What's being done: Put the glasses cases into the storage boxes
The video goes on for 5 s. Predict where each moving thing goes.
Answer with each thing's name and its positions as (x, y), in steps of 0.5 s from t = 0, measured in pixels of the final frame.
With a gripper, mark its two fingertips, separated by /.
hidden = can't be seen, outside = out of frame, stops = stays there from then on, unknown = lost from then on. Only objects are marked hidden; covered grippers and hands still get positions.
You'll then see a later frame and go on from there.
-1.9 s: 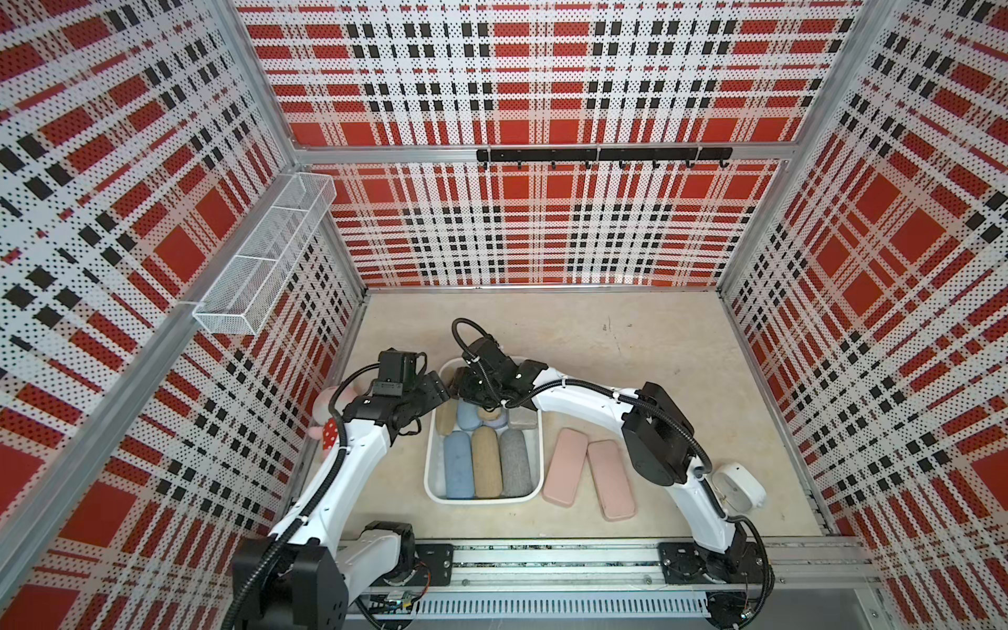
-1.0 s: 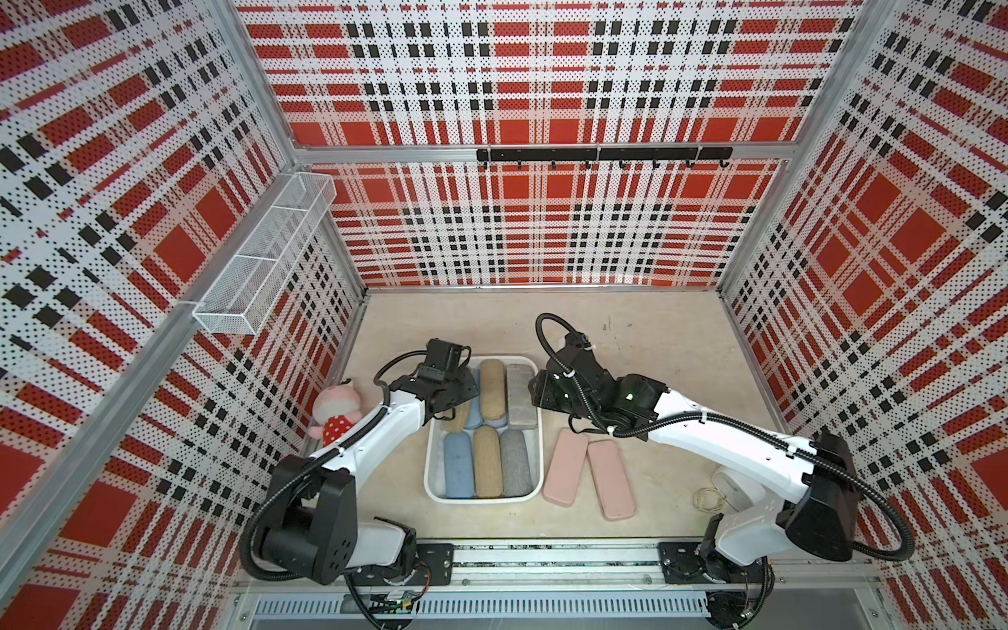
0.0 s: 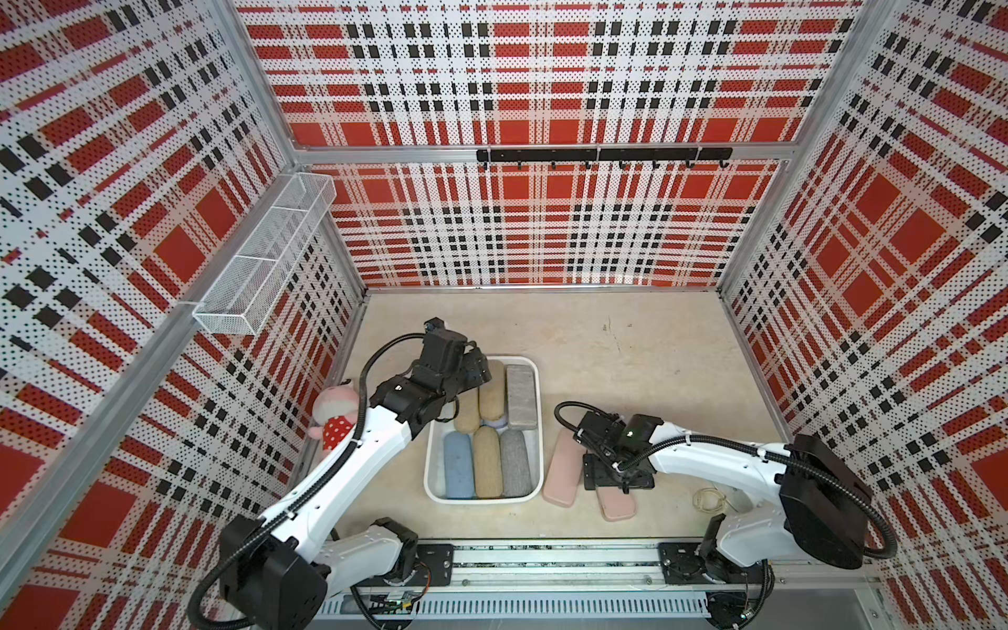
pink glasses case: (611, 479) (610, 480) (569, 459) (525, 456) (509, 455) stops
robot's left gripper: (457, 371)/(485, 360) (442, 394)/(471, 382) (439, 394)/(468, 382) (433, 401)/(462, 388) (433, 401)/(462, 389) (432, 404)/(461, 391) (431, 403)/(460, 390) (430, 402)/(458, 389) (430, 402)/(458, 389) (431, 403)/(460, 390) (440, 401)/(468, 388)
robot's right gripper: (591, 481)/(631, 480) (594, 481)/(624, 481) (578, 451)/(610, 453) (493, 450)/(525, 453) (491, 452)/(521, 457) (489, 453)/(520, 458) (491, 459)/(521, 464) (490, 459)/(520, 463) (491, 457)/(522, 460) (491, 449)/(531, 449) (505, 472)/(516, 470)

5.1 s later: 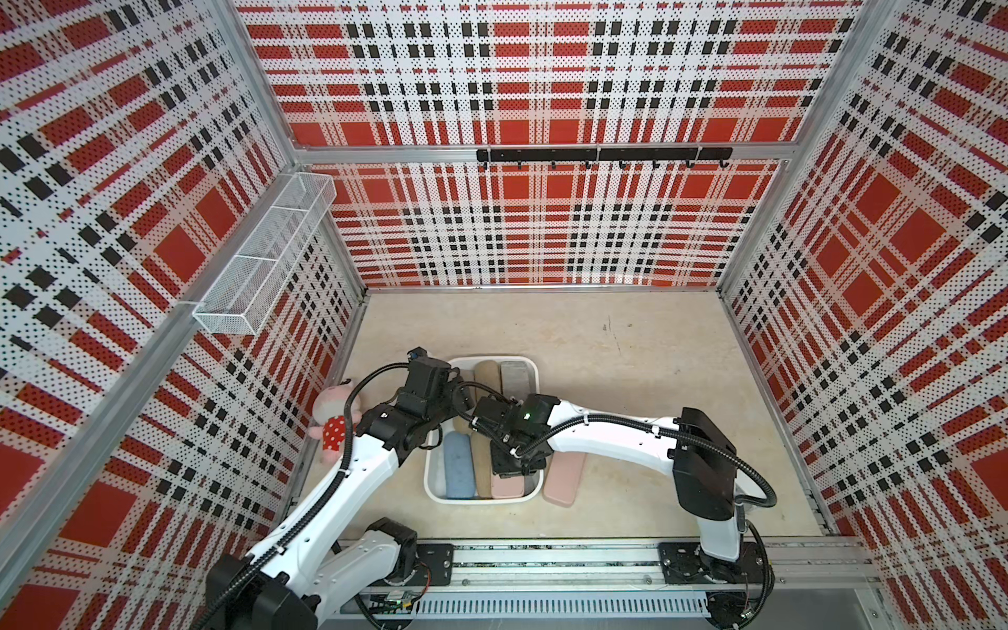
pink glasses case: (565, 466) (565, 466) (565, 466) (565, 466) (565, 467) (548, 456) (503, 425) (466, 461) (457, 467) (461, 462) (463, 460)
robot's left gripper: (439, 401)/(468, 389) (505, 394)/(544, 392) (562, 424)/(601, 436) (555, 437)/(594, 450) (559, 443)/(594, 455) (565, 443)/(594, 454) (522, 399)/(554, 401) (447, 447)/(479, 442) (446, 455)/(477, 450) (451, 442)/(480, 437) (444, 417)/(484, 409)
robot's right gripper: (504, 472)/(515, 471) (554, 418)/(594, 426) (647, 421)/(689, 447) (667, 424)/(709, 453) (670, 420)/(713, 448) (674, 414)/(717, 441) (669, 401)/(714, 424) (659, 398)/(701, 419) (659, 397)/(700, 418) (658, 397)/(700, 418) (657, 381)/(702, 404)

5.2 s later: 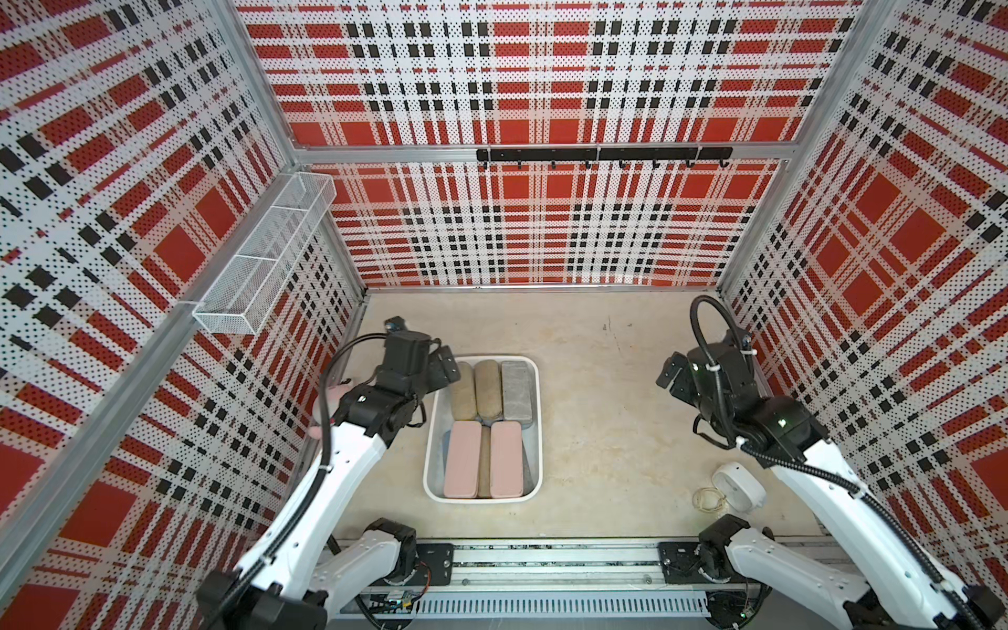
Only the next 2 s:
robot's left gripper: (407, 373)/(448, 357) (354, 405)/(392, 383) (381, 381)/(419, 369) stops
robot's right gripper: (668, 363)/(712, 384) (689, 395)/(734, 409) (670, 376)/(711, 384) (668, 364)/(708, 370) (667, 364)/(707, 369)

